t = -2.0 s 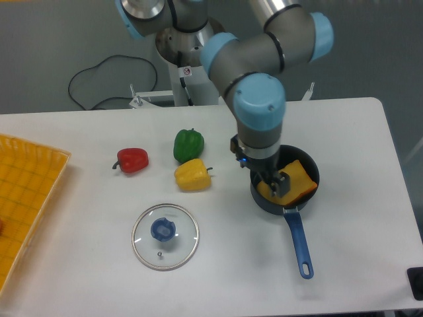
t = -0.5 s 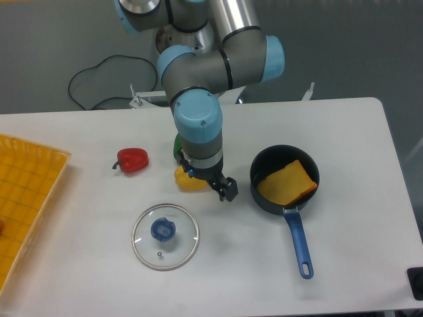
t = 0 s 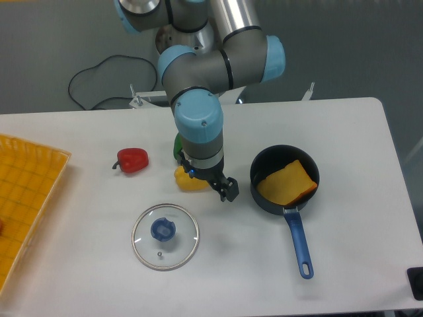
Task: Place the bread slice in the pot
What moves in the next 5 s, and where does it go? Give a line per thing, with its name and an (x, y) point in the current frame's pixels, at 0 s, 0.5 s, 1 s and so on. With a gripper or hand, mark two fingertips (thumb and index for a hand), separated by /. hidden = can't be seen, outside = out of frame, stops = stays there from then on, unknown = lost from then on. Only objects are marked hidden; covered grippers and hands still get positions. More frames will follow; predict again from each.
gripper: (224, 198)/(195, 176) (227, 197)/(198, 176) (229, 199)/(199, 177) (234, 199)/(203, 178) (237, 198)/(205, 177) (237, 199)/(206, 178) (244, 192)/(212, 172) (248, 183)/(214, 163) (242, 183)/(207, 162) (228, 180)/(195, 159) (228, 174)/(195, 153)

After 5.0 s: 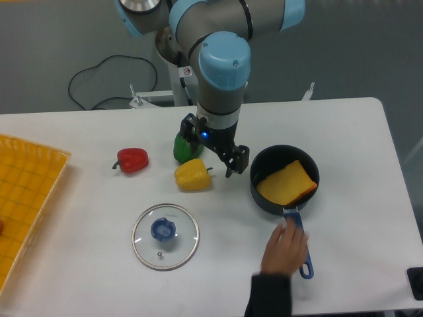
bread slice: (287, 183) (282, 184) (280, 184) (268, 190) (212, 213) (191, 223) stops
human hand: (280, 225)/(290, 218) (287, 197)/(308, 180) (275, 198)/(303, 178) (275, 201)/(295, 195) (226, 225)/(237, 223) (195, 239)/(207, 232) (185, 252)/(194, 241) (163, 277)/(175, 260) outside outside outside
gripper: (228, 174)/(195, 153) (229, 174)/(195, 153) (229, 174)/(195, 153) (228, 174)/(195, 153) (228, 174)/(195, 153) (226, 174)/(193, 153) (227, 175)/(194, 154) (222, 176)/(190, 154) (218, 178)/(187, 156) (200, 205)/(167, 187) (200, 214)/(174, 190)

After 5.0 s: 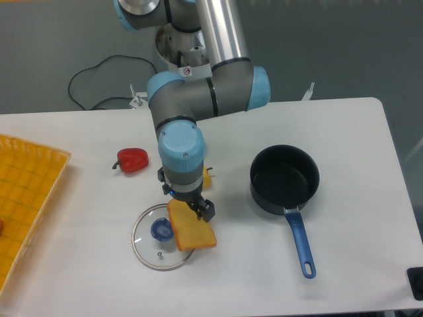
bread slice: (191, 224) (191, 224) (193, 226) (196, 230) (199, 233) (200, 235) (200, 235) (200, 235) (200, 235) (200, 235) (202, 238)
gripper: (200, 214)/(174, 190) (200, 237)/(175, 211) (199, 237)/(176, 211) (198, 236)/(175, 210) (192, 231)/(182, 219) (188, 224)/(188, 224) (214, 236)/(189, 211) (213, 241)/(190, 214) (216, 239)/(194, 212) (214, 242)/(193, 216) (213, 242)/(195, 219)

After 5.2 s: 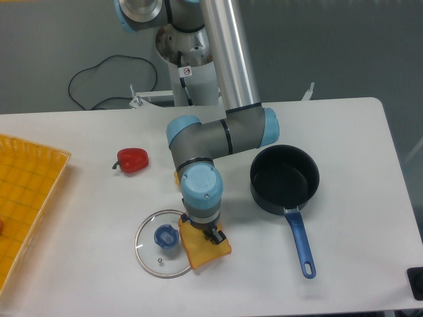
bread slice: (204, 240) (207, 243) (210, 239) (211, 229) (222, 214) (243, 198) (262, 186) (278, 182) (283, 181) (285, 181) (288, 181)
gripper: (210, 237)/(200, 224) (208, 228)/(208, 228) (210, 226)/(210, 226) (210, 217)/(210, 217) (210, 197)/(210, 197) (240, 179)/(240, 179) (261, 168)/(261, 168) (275, 166)/(275, 166) (282, 167)/(279, 164) (297, 175)/(275, 147) (287, 177)/(263, 148)

